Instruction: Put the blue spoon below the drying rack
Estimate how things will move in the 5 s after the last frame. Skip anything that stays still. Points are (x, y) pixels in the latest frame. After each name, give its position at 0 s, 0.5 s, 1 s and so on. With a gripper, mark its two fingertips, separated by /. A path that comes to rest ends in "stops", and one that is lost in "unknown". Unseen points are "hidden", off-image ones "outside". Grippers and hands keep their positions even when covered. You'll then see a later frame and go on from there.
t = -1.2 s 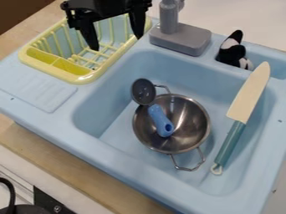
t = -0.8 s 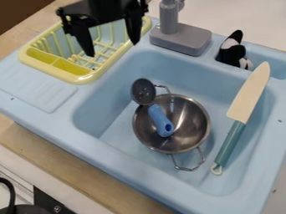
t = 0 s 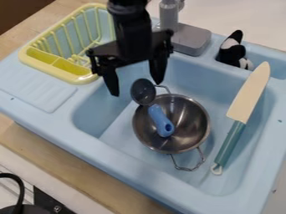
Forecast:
blue-handled scoop spoon: (152, 107) (153, 107) (155, 106) (157, 106) (154, 104) (147, 95) (135, 81) (106, 75) (66, 74) (49, 71) (45, 70)
black robot gripper: (116, 96)/(158, 84) (120, 105)/(164, 96) (117, 105)/(159, 97) (117, 104)/(154, 99) (123, 102)/(143, 97) (117, 94)/(130, 90) (104, 84)/(118, 78) (74, 81)/(87, 74) (33, 85)/(45, 75) (19, 84)/(29, 73) (16, 82)/(25, 71)

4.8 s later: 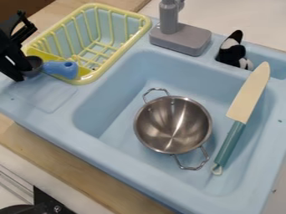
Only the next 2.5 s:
blue-handled scoop spoon: (48, 68) (40, 72) (31, 74) (27, 75) stops
black robot gripper: (20, 81)/(29, 70) (11, 83)/(21, 72) (3, 82)/(17, 68) (0, 83)/(20, 64) (0, 71)/(17, 52) (0, 60)/(34, 42)

